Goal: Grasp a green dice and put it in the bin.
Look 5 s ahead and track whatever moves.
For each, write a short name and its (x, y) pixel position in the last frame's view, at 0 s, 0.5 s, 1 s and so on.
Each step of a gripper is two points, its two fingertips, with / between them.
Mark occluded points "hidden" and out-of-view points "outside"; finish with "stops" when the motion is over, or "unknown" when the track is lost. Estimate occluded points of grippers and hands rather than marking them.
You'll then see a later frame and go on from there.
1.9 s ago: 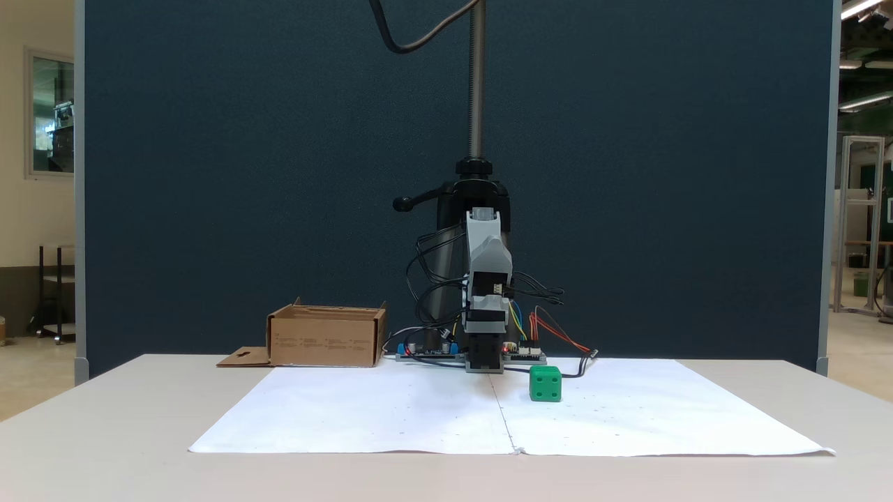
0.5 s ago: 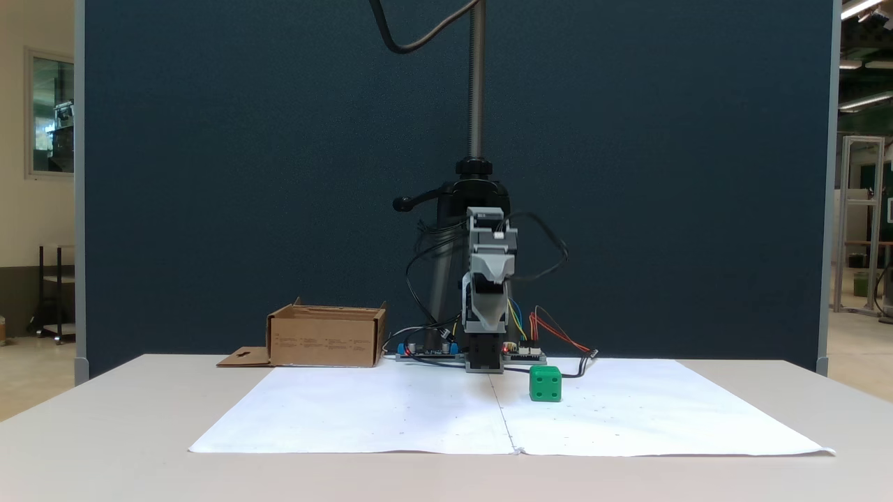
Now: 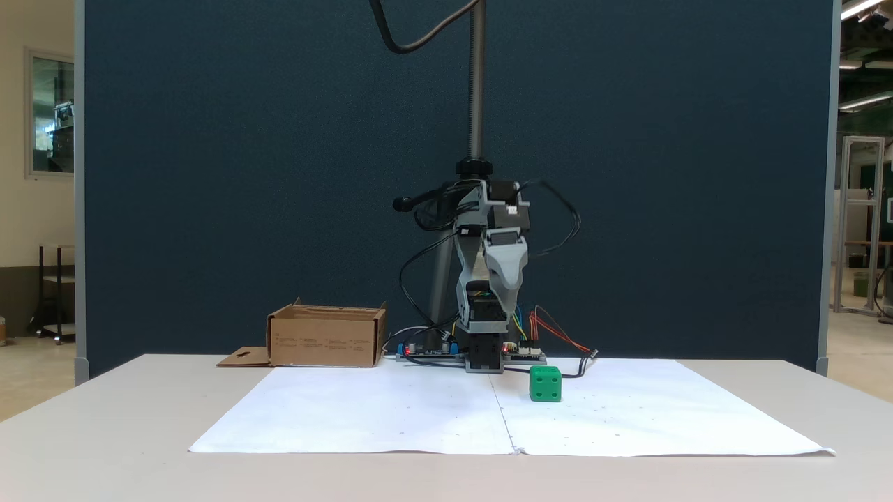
grey robot gripper: (512, 284)/(508, 314) (519, 280)/(518, 300) (533, 304)/(529, 314) (541, 321)/(538, 327) (542, 331)/(539, 334) (537, 336)/(534, 337) (536, 343)/(533, 343) (540, 353)/(538, 352) (542, 370)/(539, 368) (543, 390)/(539, 383) (542, 399)/(539, 390)

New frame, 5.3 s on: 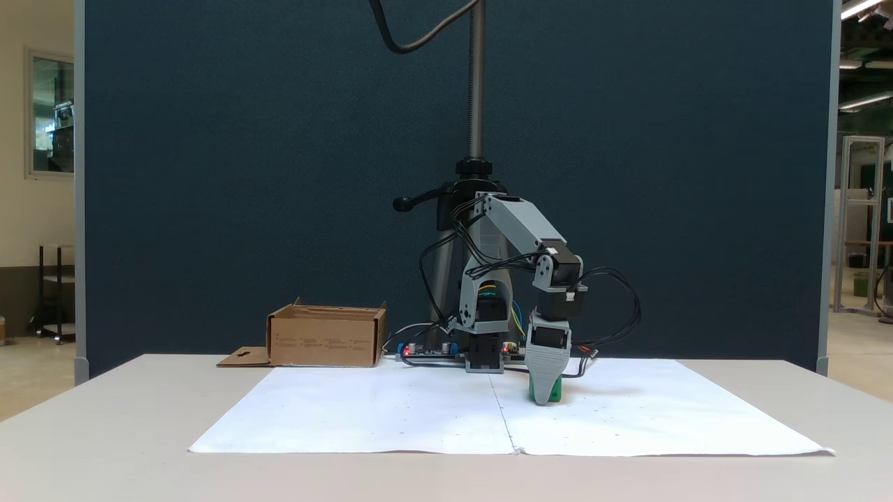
green dice: (546, 383) (546, 383) (546, 383) (546, 384) (546, 384) (546, 385) (543, 376) (494, 332) (386, 280) (328, 286) (324, 280)
grey robot gripper: (541, 404)/(539, 393) (542, 405)/(539, 394) (543, 406)/(539, 395) (542, 405)/(538, 394) (541, 404)/(537, 393) (540, 403)/(536, 392) (536, 393)/(533, 384) (479, 346)/(494, 343) (361, 290)/(400, 293) (307, 295)/(344, 296) (300, 286)/(339, 293)

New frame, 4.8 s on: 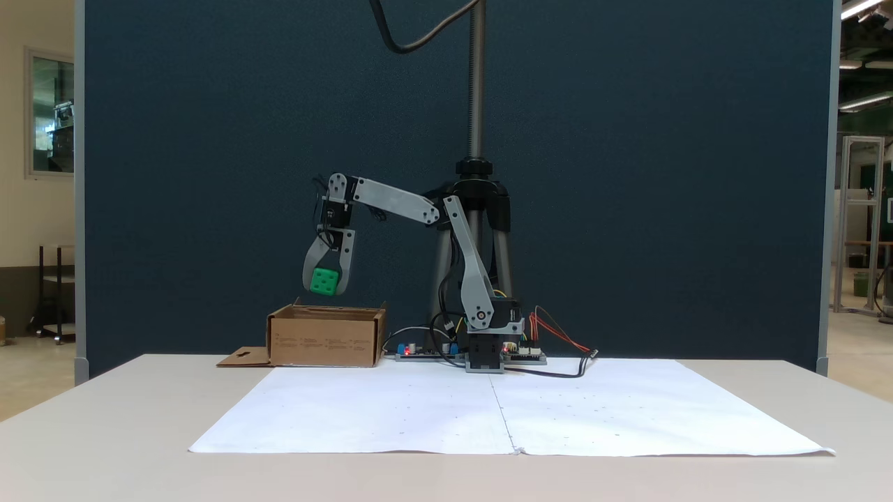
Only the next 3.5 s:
grey robot gripper: (307, 289)/(340, 293) (290, 283)/(336, 294) (268, 224)/(313, 261) (455, 204)/(465, 226) (474, 258)/(479, 295) (494, 312)/(493, 364) (493, 284)/(493, 317) (493, 255)/(493, 271)

